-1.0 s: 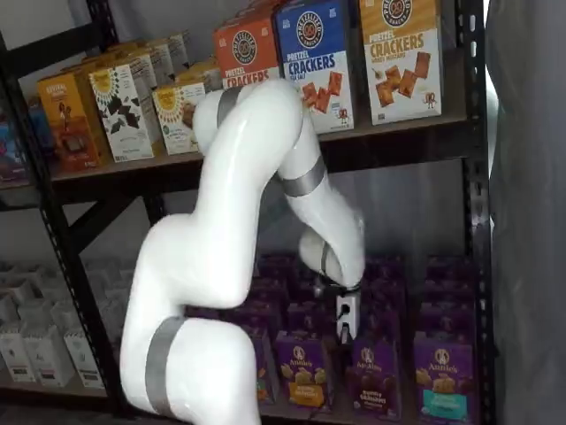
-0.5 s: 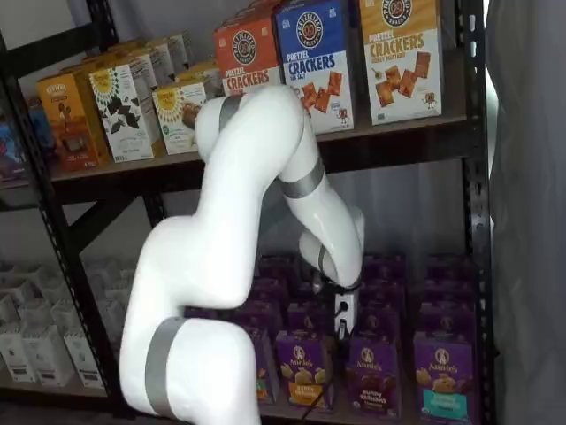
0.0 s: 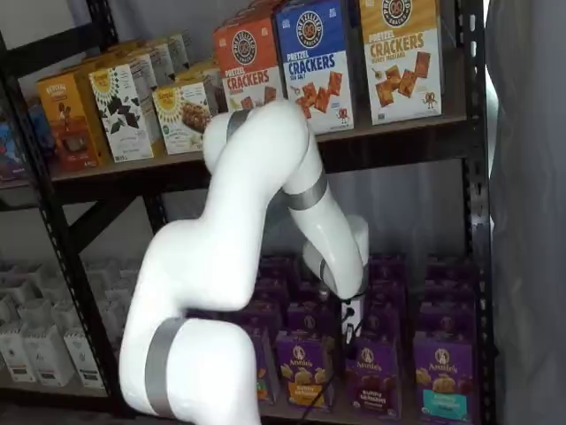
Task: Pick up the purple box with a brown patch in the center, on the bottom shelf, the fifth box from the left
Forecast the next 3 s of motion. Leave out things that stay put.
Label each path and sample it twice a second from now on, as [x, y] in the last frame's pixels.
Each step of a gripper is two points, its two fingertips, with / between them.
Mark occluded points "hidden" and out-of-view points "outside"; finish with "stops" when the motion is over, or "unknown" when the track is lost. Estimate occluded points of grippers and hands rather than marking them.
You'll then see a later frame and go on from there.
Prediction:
gripper: [350, 355]/[355, 323] [356, 361]/[359, 330] [359, 365]/[362, 336] [361, 365]/[364, 340] [361, 362]/[363, 341] [360, 360]/[362, 345] [361, 360]/[362, 348]

